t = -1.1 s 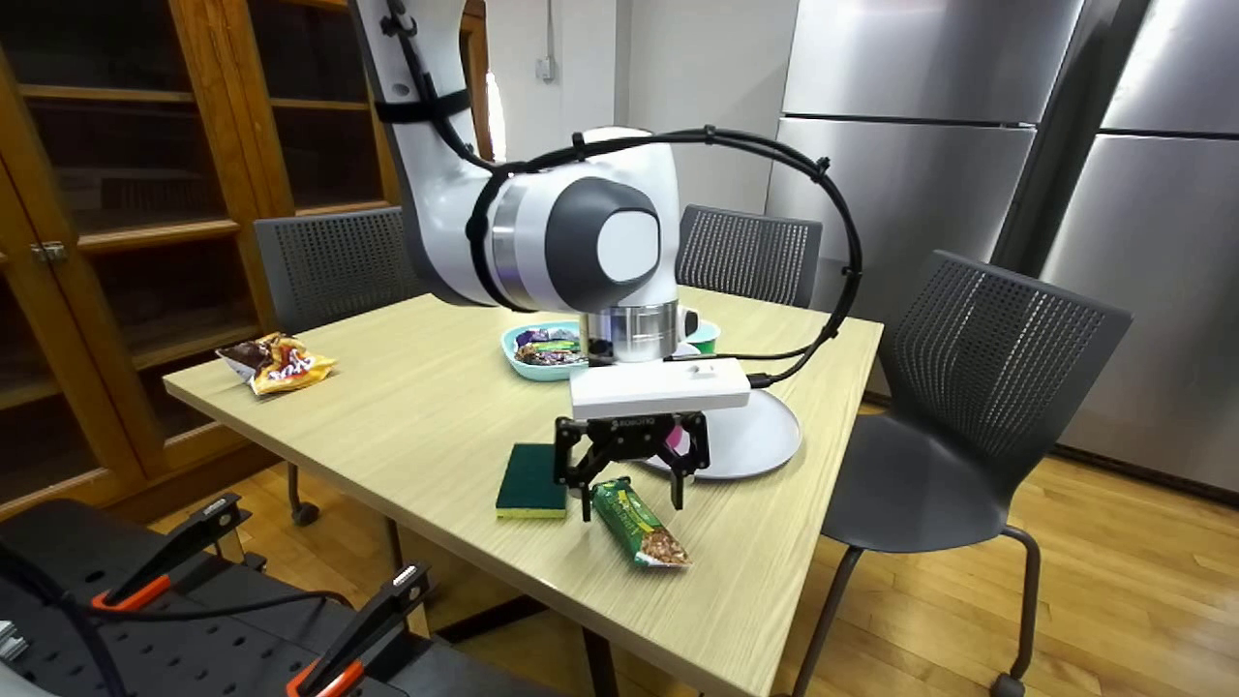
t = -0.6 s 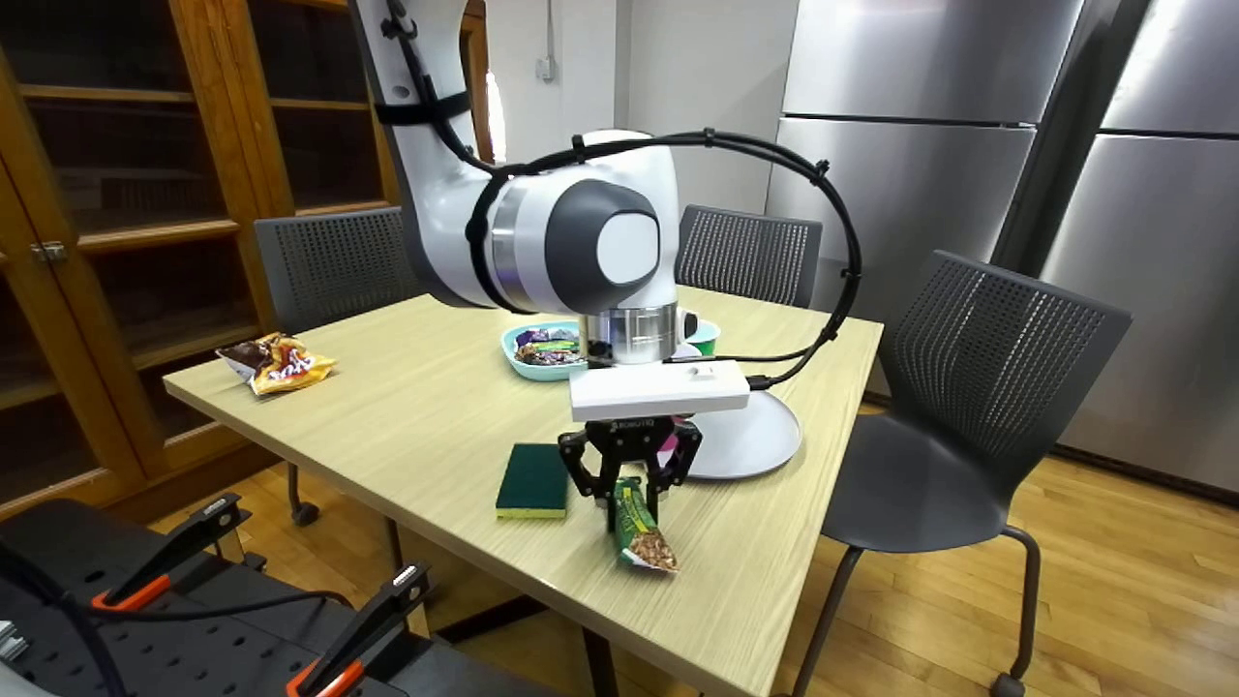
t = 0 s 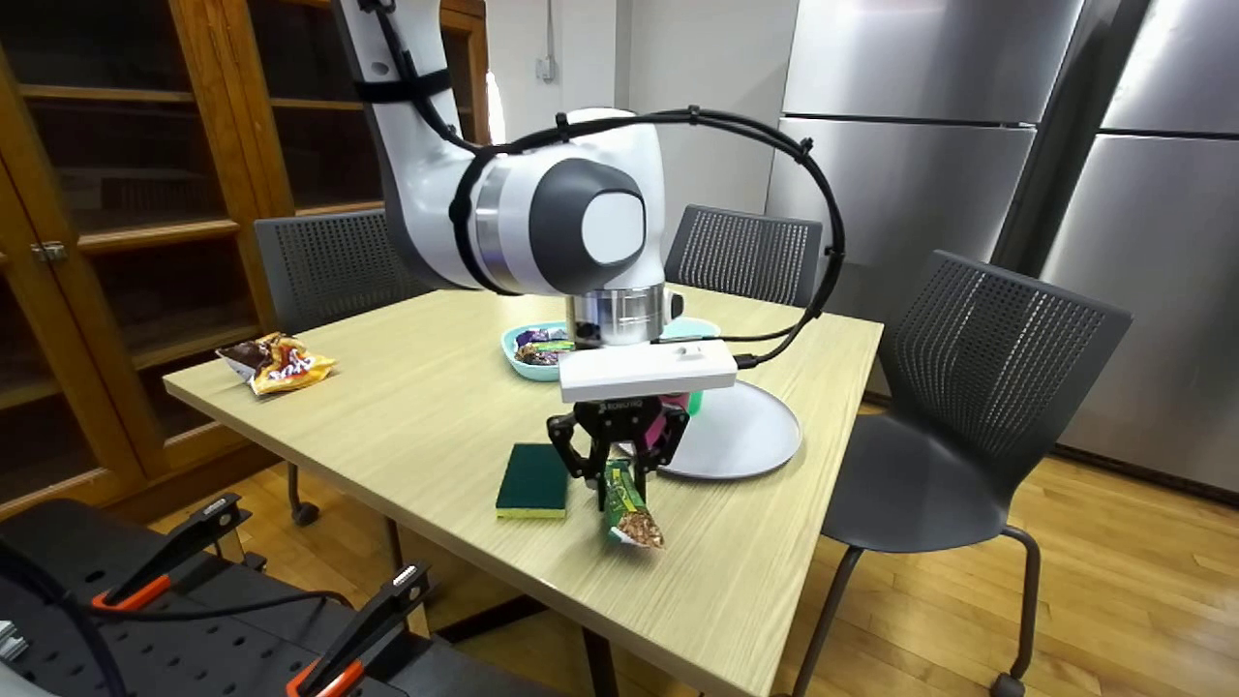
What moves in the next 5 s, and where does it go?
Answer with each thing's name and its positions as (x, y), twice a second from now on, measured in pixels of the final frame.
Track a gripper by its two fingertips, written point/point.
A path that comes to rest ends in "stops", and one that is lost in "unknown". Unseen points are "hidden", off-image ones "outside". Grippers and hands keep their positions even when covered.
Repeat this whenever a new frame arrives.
green granola bar packet: (629, 505) (595, 467) (552, 412) (551, 378) (550, 343) (551, 318) (551, 316) (546, 316) (548, 319) (549, 327) (550, 333)
gripper: (635, 501)/(602, 507) (601, 464)/(568, 471) (561, 411)/(530, 417) (557, 363)/(528, 367) (559, 332)/(531, 335) (565, 317)/(540, 320) (563, 316)/(540, 318) (557, 321)/(536, 321) (560, 325)/(539, 325) (561, 327)/(540, 327) (574, 323)/(531, 323)

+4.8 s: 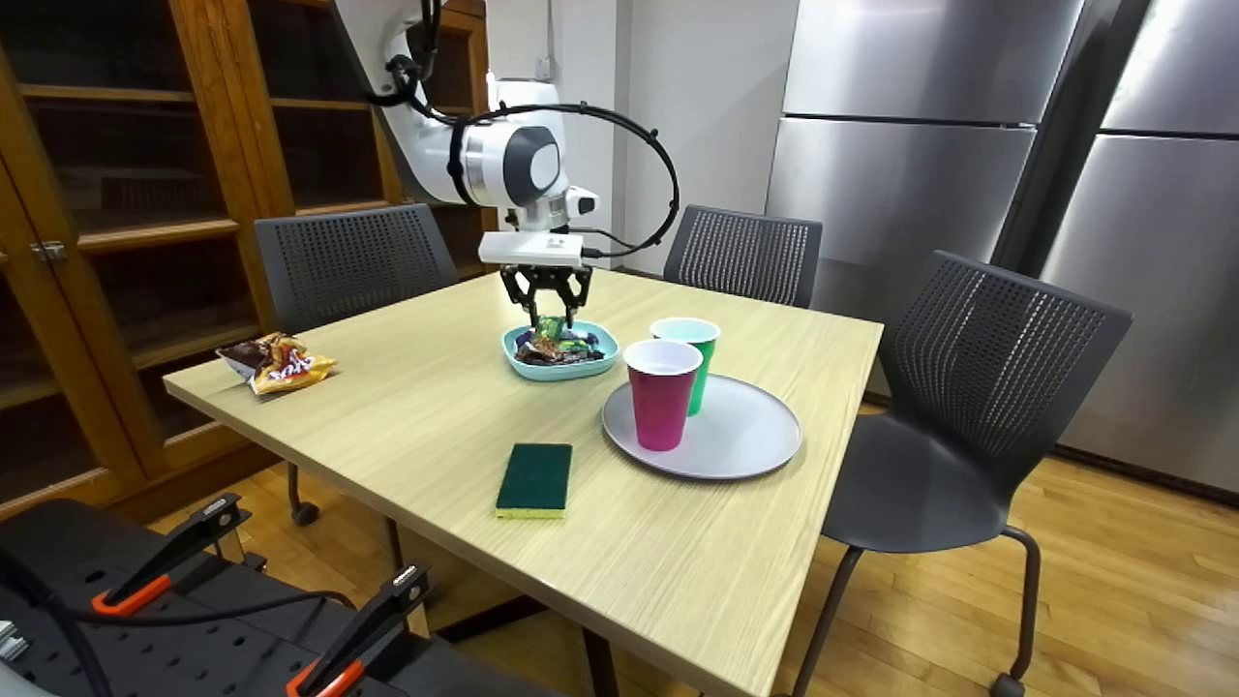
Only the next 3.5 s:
gripper: (568, 326)/(536, 326) (577, 316)/(525, 315) (562, 297)/(508, 290) (555, 296)/(496, 285) (526, 310)/(461, 293) (497, 327)/(425, 308) stops

